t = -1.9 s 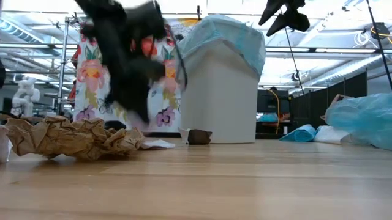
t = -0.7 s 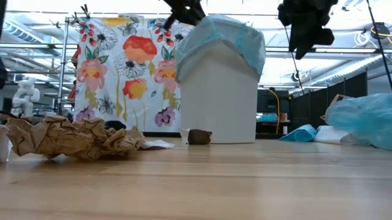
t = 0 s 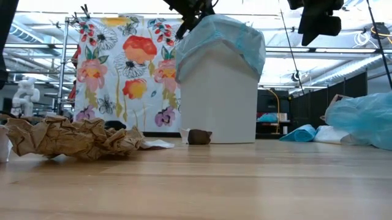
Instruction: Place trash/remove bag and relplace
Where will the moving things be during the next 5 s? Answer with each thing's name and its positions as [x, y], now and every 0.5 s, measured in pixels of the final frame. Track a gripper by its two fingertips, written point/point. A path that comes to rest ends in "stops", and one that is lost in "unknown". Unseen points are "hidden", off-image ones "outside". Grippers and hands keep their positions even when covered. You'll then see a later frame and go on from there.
small crumpled brown paper: hidden hidden hidden hidden hidden hidden hidden [122, 134] [144, 91] [173, 16] [204, 8]
robot's left gripper: [216, 33]/[221, 28] [212, 24]/[218, 17] [210, 27]/[216, 19] [207, 30]/[217, 18] [184, 26]/[194, 15] [140, 67]/[154, 62] [102, 117]/[119, 116] [106, 139]/[119, 136] [137, 102]/[137, 102] [173, 2]/[173, 2] [204, 7]/[206, 5]

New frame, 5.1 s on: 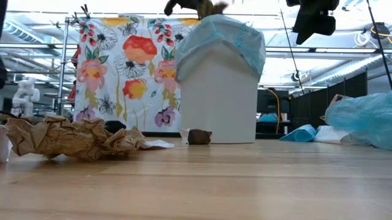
dark brown and white wrapper: [197, 136] [197, 136] [197, 136] [197, 136] [204, 136] [217, 137] [217, 137] [217, 135] [216, 133] stops
robot's left gripper: [207, 11]/[211, 8] [205, 10]/[212, 2] [165, 27]/[173, 22] [160, 91]/[167, 91] [173, 122]/[178, 127] [188, 130]/[193, 134] [198, 110]/[204, 110] [206, 118]/[211, 120] [207, 134]/[210, 136] [193, 127]/[193, 127] [203, 87]/[204, 86]
robot's right gripper: [294, 34]/[298, 44] [295, 34]/[298, 44] [295, 34]/[298, 44] [294, 33]/[298, 44] [293, 33]/[299, 44] [287, 31]/[293, 43] [287, 31]/[293, 42] [287, 31]/[293, 42] [285, 30]/[291, 41] stops

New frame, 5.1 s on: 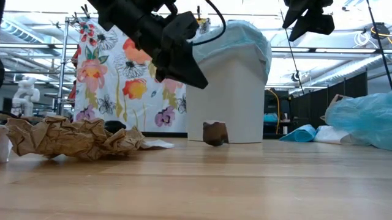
dark brown and white wrapper: [215, 133] [215, 133] [215, 133] [216, 131] [221, 73] [208, 4] [215, 15] [217, 22] hidden hidden hidden
robot's left gripper: [204, 87]/[205, 85] [206, 88]/[211, 82] [207, 115]/[210, 117] [212, 132]/[215, 136] [223, 61]/[223, 60] outside [217, 7]/[219, 6] [219, 14]/[225, 7] [215, 25]/[222, 19] [214, 26]/[221, 20] [216, 28]/[222, 22]
robot's right gripper: [284, 29]/[290, 41] [283, 29]/[289, 41] [284, 29]/[290, 41] [284, 29]/[290, 41] [284, 29]/[290, 41] [284, 29]/[289, 41] [284, 29]/[290, 41] [284, 29]/[290, 40] [284, 29]/[290, 40] [284, 35]/[290, 46] [286, 51]/[292, 63]

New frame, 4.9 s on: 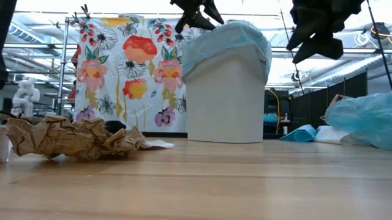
white paper piece: hidden hidden hidden hidden hidden hidden hidden [115, 2] hidden [222, 21] [222, 26]
robot's left gripper: [216, 28]/[222, 22] [191, 23]/[197, 16] [121, 50]/[128, 46] outside outside outside outside outside outside [220, 14]/[220, 14] [219, 24]/[219, 24]
robot's right gripper: [287, 51]/[293, 62] [291, 63]/[296, 74] stops

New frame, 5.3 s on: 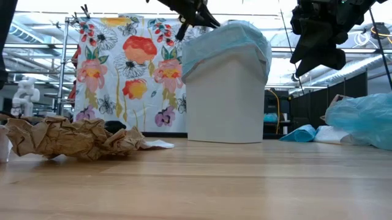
large crumpled brown paper: [73, 139] [73, 139] [73, 139] [73, 139] [73, 139] [73, 139] [73, 139] [73, 139] [73, 139] [90, 121] [124, 41]
robot's left gripper: [218, 25]/[218, 25] [217, 26]/[217, 26] [220, 20]/[221, 18] [222, 31]/[228, 21] [187, 23]/[196, 13] [147, 1]/outside [135, 11]/outside [102, 80]/[118, 66] [109, 118]/[124, 112] [118, 156]/[130, 156] [167, 79]/[167, 78]

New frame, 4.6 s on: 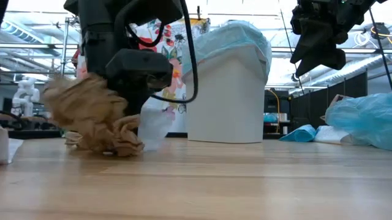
large crumpled brown paper: [94, 116] [132, 22] hidden [212, 0] [224, 13] [233, 23] hidden hidden hidden hidden hidden
robot's left gripper: [117, 164]/[126, 165] [175, 54]/[175, 54] outside outside [226, 27]/[232, 21] [225, 29]/[231, 22] [217, 32]/[224, 24] [184, 18]/[191, 11] [140, 50]/[149, 45] [100, 94]/[109, 91] [96, 110]/[101, 107]

